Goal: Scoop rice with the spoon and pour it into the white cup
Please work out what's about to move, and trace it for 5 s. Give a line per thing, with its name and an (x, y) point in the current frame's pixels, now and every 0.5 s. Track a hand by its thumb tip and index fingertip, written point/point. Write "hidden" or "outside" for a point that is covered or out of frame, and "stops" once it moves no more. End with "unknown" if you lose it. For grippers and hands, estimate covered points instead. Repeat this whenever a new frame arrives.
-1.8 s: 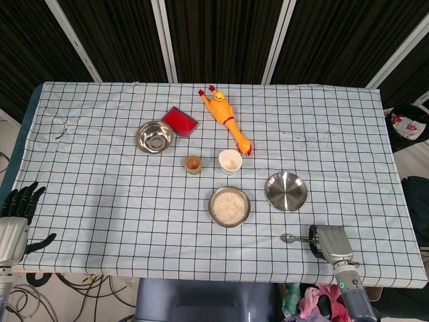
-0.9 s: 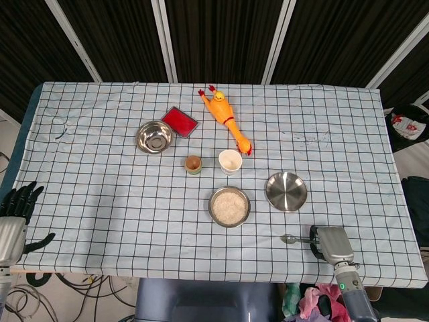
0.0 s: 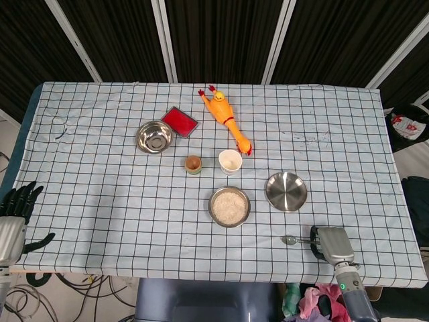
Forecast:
metal spoon: (304, 241) (301, 231) (292, 219) (271, 205) (256, 197) (249, 197) (246, 201) (243, 204) (245, 207) (247, 211) (247, 211)
right robot hand: (314, 239)/(318, 243) (311, 233)/(311, 230) (302, 221)/(302, 216) (282, 205)/(282, 200) (266, 195)/(265, 189) (259, 192)/(257, 187) (255, 195)/(253, 191) (252, 198)/(250, 194) (255, 202)/(253, 197) (257, 207)/(255, 202) (257, 207)/(255, 202)

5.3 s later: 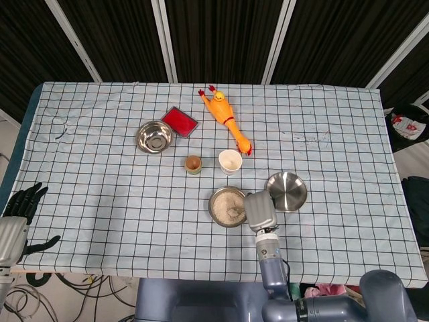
metal spoon: (247, 210) (247, 210) (247, 209) (247, 198) (248, 181) (250, 168) (252, 158) (251, 155) (247, 154) (241, 153) (239, 153)
right robot hand: (257, 207)/(255, 202) (257, 207)/(255, 202) (257, 207)/(255, 201) (257, 197)/(256, 191) (258, 182)/(257, 176) (259, 168)/(258, 162) (261, 157)/(260, 152) (260, 153)/(258, 147) (257, 149)/(255, 144) (248, 147)/(246, 142) (245, 145)/(242, 141)

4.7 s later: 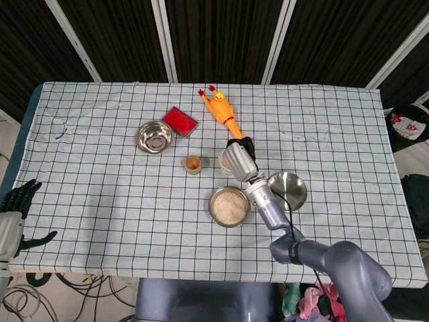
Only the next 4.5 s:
metal spoon: (239, 153) (239, 152) (240, 153) (257, 161) (288, 175) (312, 190) (308, 193) (306, 195) stops
right robot hand: (245, 146)/(242, 142) (245, 145)/(243, 141) (247, 146)/(244, 141) (263, 156)/(262, 151) (294, 175)/(293, 169) (319, 191)/(318, 185) (315, 194)/(314, 189) (311, 197)/(310, 184) (310, 204)/(306, 171) (338, 224)/(333, 178)

